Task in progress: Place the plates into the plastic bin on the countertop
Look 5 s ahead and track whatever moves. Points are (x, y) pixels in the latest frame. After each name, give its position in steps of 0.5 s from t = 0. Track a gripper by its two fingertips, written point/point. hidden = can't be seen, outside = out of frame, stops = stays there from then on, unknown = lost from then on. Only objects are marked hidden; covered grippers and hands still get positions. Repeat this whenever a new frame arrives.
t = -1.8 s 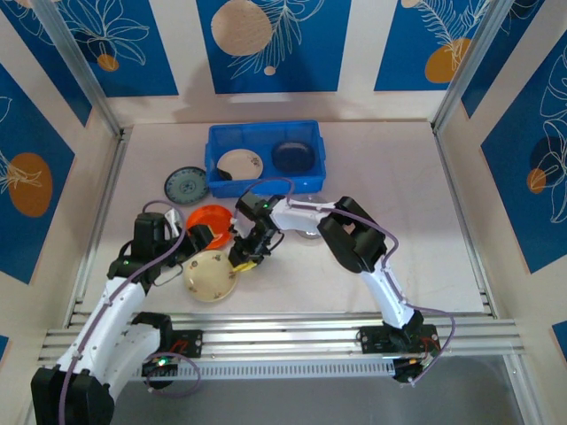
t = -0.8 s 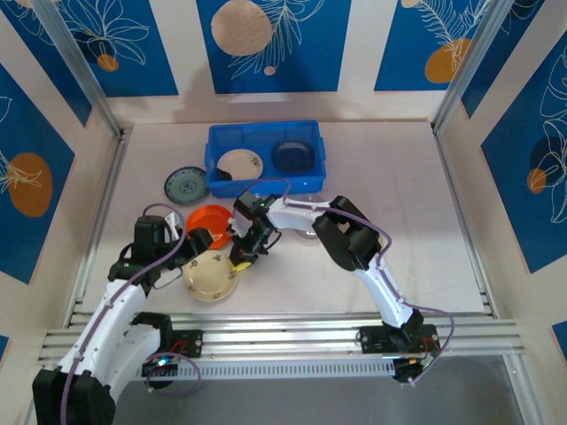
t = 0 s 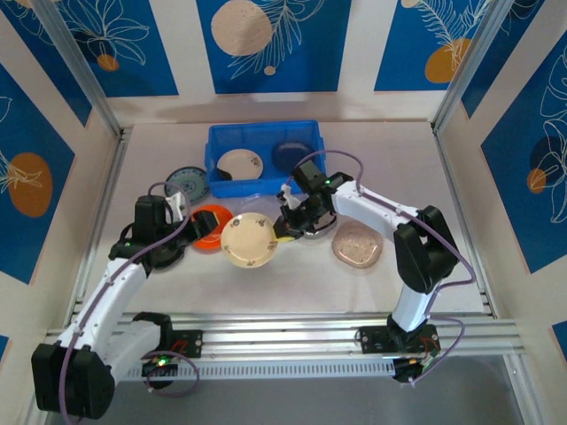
cream floral plate: (249, 240) (246, 221) (250, 203) (247, 176) (239, 148) (240, 150) (239, 156) (238, 163) stops
robot's left gripper: (203, 228)/(217, 220) (225, 220)/(232, 216) (235, 206)/(236, 205) (231, 193)/(243, 183) (213, 192)/(234, 179) (208, 193)/(230, 181) (204, 194)/(226, 182) stops
robot's right gripper: (275, 240)/(275, 240) (274, 222)/(274, 222) (274, 203)/(281, 206) (269, 173)/(269, 174) (259, 147)/(260, 147) (258, 150)/(259, 150) (254, 158)/(255, 159) (253, 162)/(258, 164) stops

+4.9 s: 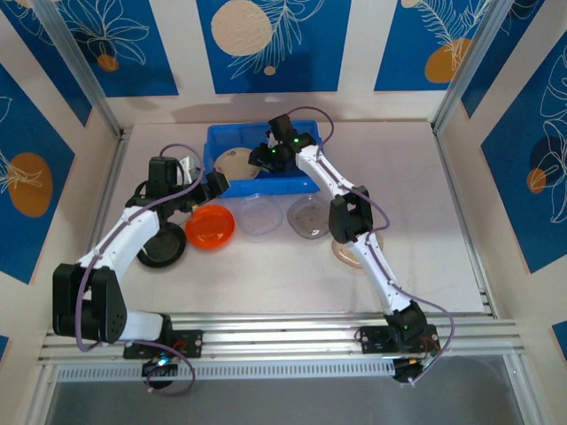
blue-green patterned plate: (187, 185) (187, 185) (187, 185) (187, 185) (187, 185) (187, 185) (187, 185) (187, 184) (185, 181) (200, 174) (226, 163)
robot's left gripper: (203, 197)/(225, 184) (198, 189)/(221, 176) (189, 184)/(215, 172) (154, 186)/(185, 175) (140, 203)/(156, 189) (157, 198)/(165, 189) (162, 194)/(167, 188) (165, 197)/(169, 192) (166, 192)/(167, 191) (149, 177)/(149, 177) (176, 139)/(177, 139)
robot's right gripper: (251, 164)/(260, 168) (251, 147)/(262, 151) (260, 153)/(270, 156) (279, 131)/(292, 131) (276, 167)/(287, 167) (275, 170)/(286, 171) (274, 172)/(285, 174) (273, 172)/(283, 173) (271, 173)/(282, 174) (271, 173)/(281, 174) (309, 150)/(323, 152)

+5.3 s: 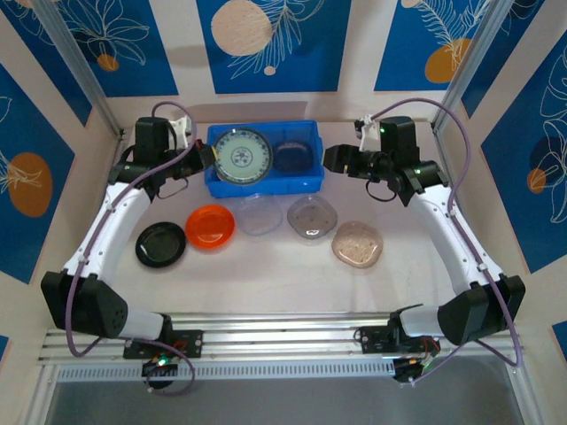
blue-green patterned plate: (242, 157) (266, 185) (274, 192) (264, 183) (251, 171) (238, 159) (238, 162) stops
robot's left gripper: (213, 155)/(214, 155) (243, 183)/(243, 182) (247, 187)/(248, 187) (221, 191)/(248, 184) (216, 203)/(240, 194) (216, 202)/(241, 193) (219, 204)/(243, 194) (220, 203)/(244, 194) (216, 202)/(242, 193) (214, 191)/(241, 183) (230, 200)/(257, 195)
robot's right gripper: (324, 158)/(340, 160) (310, 171)/(320, 173) (297, 185)/(297, 185) (294, 160)/(295, 160) (270, 140)/(270, 141) (257, 153)/(257, 153) (257, 163)/(258, 163) (251, 158)/(262, 161) (251, 153)/(266, 156) (253, 144)/(274, 145) (285, 169)/(308, 169)

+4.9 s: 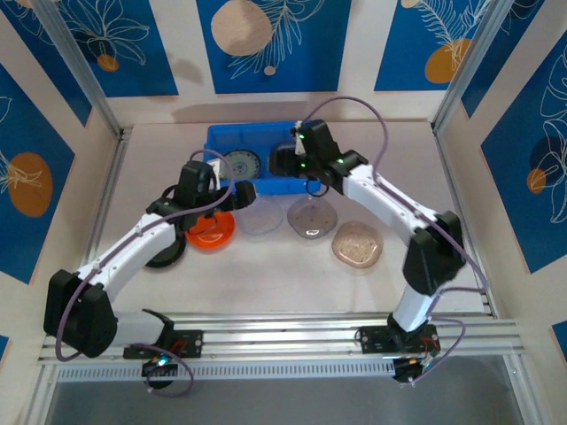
translucent brown plate: (357, 244) (357, 244) (357, 244) (357, 244) (357, 244) (358, 245) (359, 246) (351, 241) (328, 228) (306, 215) (305, 212)
robot's left gripper: (224, 198)/(251, 192) (273, 223)/(299, 224) (313, 240)/(327, 242) (321, 241)/(333, 243) (323, 247)/(335, 248) (327, 249)/(338, 250) (332, 249)/(339, 249) (338, 249)/(338, 249) (305, 233)/(306, 233) (280, 222)/(281, 222) (284, 219)/(284, 219)
robot's right gripper: (275, 163)/(297, 163) (329, 186)/(351, 191) (351, 198)/(370, 207) (351, 199)/(370, 209) (353, 201)/(371, 211) (363, 199)/(380, 210) (365, 201)/(380, 212) (378, 199)/(394, 212) (369, 206)/(383, 216) (332, 214)/(344, 220) (327, 214)/(328, 215)

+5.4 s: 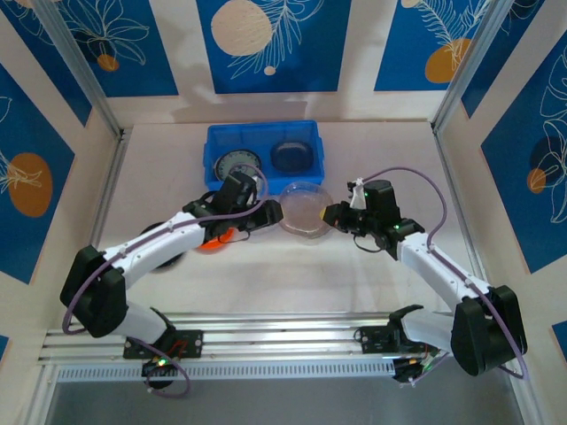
translucent brown plate: (305, 210) (291, 205) (280, 181) (286, 151) (290, 156) stops
robot's left gripper: (266, 219)/(280, 214) (269, 214)/(270, 214) (252, 180)/(253, 180) (264, 156)/(265, 156) (271, 162)/(271, 161) (271, 162)/(280, 157) (268, 162)/(281, 155) (265, 158)/(278, 152) (267, 140)/(295, 134) (261, 204)/(288, 202) (264, 227)/(289, 224)
robot's right gripper: (323, 215)/(323, 215) (310, 214)/(311, 215) (322, 178)/(335, 186) (341, 164)/(353, 174) (345, 167)/(356, 176) (343, 168)/(354, 178) (343, 167)/(354, 176) (342, 166)/(352, 175) (340, 182)/(351, 190) (340, 216)/(348, 222) (339, 221)/(345, 225)

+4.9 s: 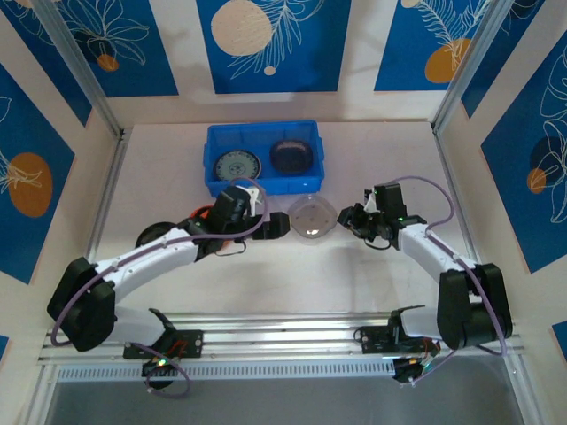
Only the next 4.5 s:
translucent gray plate: (312, 217) (312, 217) (312, 217) (312, 217) (314, 217) (308, 216) (300, 219) (291, 220) (286, 191) (286, 155)
robot's left gripper: (262, 225)/(288, 223) (268, 225)/(293, 222) (269, 227)/(294, 224) (269, 228)/(294, 225) (269, 226)/(294, 224) (261, 216)/(285, 217) (270, 216)/(280, 216) (273, 214)/(274, 214) (258, 189)/(259, 189) (267, 144)/(268, 144)
robot's right gripper: (339, 220)/(344, 223) (336, 221)/(342, 226) (332, 222)/(338, 226) (332, 224)/(335, 226) (336, 224)/(336, 225) (341, 217)/(341, 217) (322, 222)/(322, 222) (319, 219)/(321, 219) (337, 196)/(351, 202) (346, 191)/(359, 198)

